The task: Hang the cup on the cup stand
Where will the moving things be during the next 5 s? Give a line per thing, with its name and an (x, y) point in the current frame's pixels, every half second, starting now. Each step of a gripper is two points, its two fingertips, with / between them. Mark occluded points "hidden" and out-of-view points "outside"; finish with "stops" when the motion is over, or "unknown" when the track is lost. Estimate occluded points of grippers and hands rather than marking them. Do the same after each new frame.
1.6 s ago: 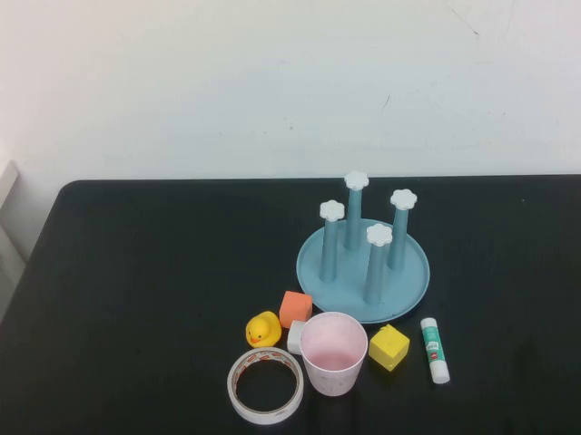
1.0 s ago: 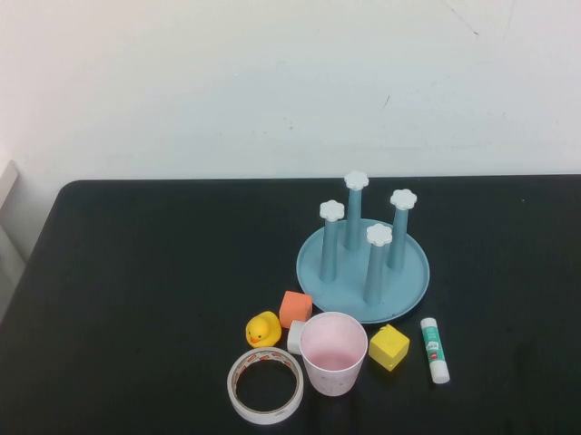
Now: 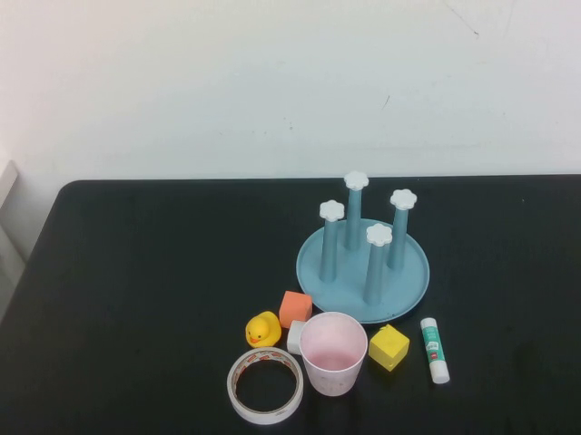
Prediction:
pink plastic cup: (333, 353) (333, 353) (333, 353) (333, 353) (333, 353) (332, 347) (322, 324) (298, 277) (250, 174) (226, 142) (226, 143)
robot's left gripper: outside (37, 394)/(37, 394) (114, 342)/(114, 342) (259, 322)/(260, 323) (320, 315)/(351, 342) (331, 354)/(338, 360) (336, 320)/(336, 320) (289, 253)/(289, 254) (248, 154)/(249, 154) (200, 116)/(201, 116) (205, 121)/(206, 122)
robot's right gripper: outside outside outside outside outside outside outside outside (538, 341)/(539, 339) (423, 205)/(426, 236) (282, 83)/(300, 143)

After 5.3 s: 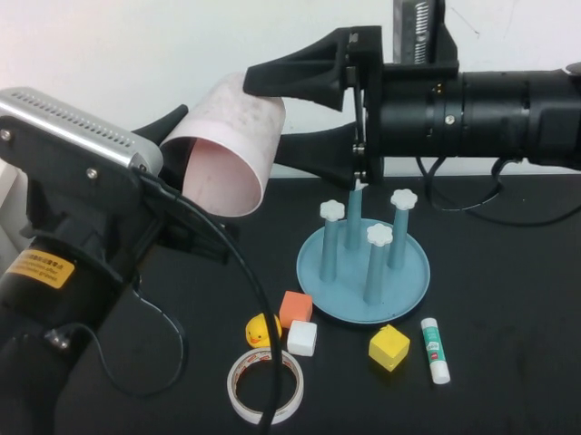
pink plastic cup: (226, 144) (231, 150) (251, 160) (318, 119) (362, 113) (359, 145) (358, 178) (358, 199) (360, 204) stops
robot's left gripper: (205, 121)/(206, 122) (213, 127)/(214, 127) (231, 135)/(234, 137) (207, 164)/(259, 192) (246, 289)/(270, 319) (256, 331)/(275, 360) (255, 332)/(273, 361) (200, 364)/(201, 366) outside outside outside
robot's right gripper: (248, 84)/(269, 146) (230, 89)/(253, 152) (229, 101)/(251, 151) (293, 78)/(316, 104) (340, 119)/(372, 81) (330, 141)/(359, 107) (322, 166)/(353, 138) (334, 115)/(353, 101) (334, 30)/(334, 29) (439, 99)/(440, 97) outside

